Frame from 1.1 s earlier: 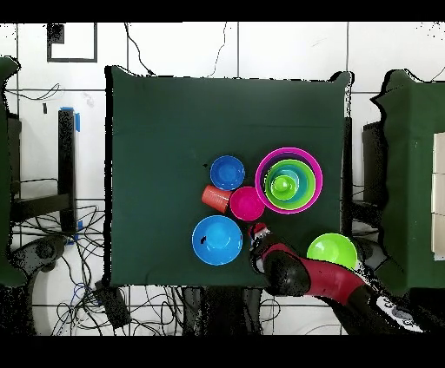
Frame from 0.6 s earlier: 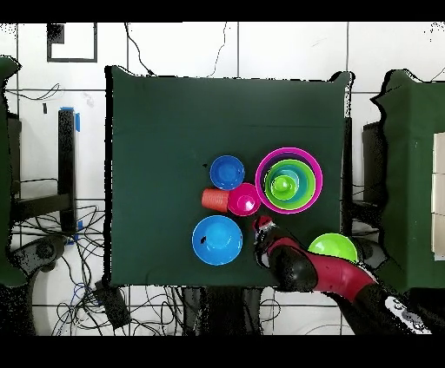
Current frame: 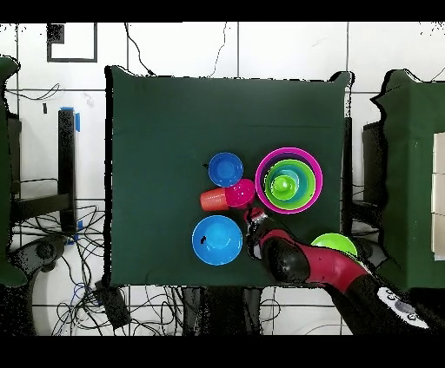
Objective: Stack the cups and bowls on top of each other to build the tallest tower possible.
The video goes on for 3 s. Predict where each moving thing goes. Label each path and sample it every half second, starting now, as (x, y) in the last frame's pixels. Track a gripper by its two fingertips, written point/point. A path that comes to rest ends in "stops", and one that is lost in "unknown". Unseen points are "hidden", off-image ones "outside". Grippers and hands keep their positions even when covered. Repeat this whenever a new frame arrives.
gripper: (251, 206)/(257, 216) (248, 206)/(253, 216) (251, 214)/(257, 225) (251, 217)/(257, 228) (242, 218)/(248, 228) (232, 214)/(237, 225) (229, 210)/(235, 220)

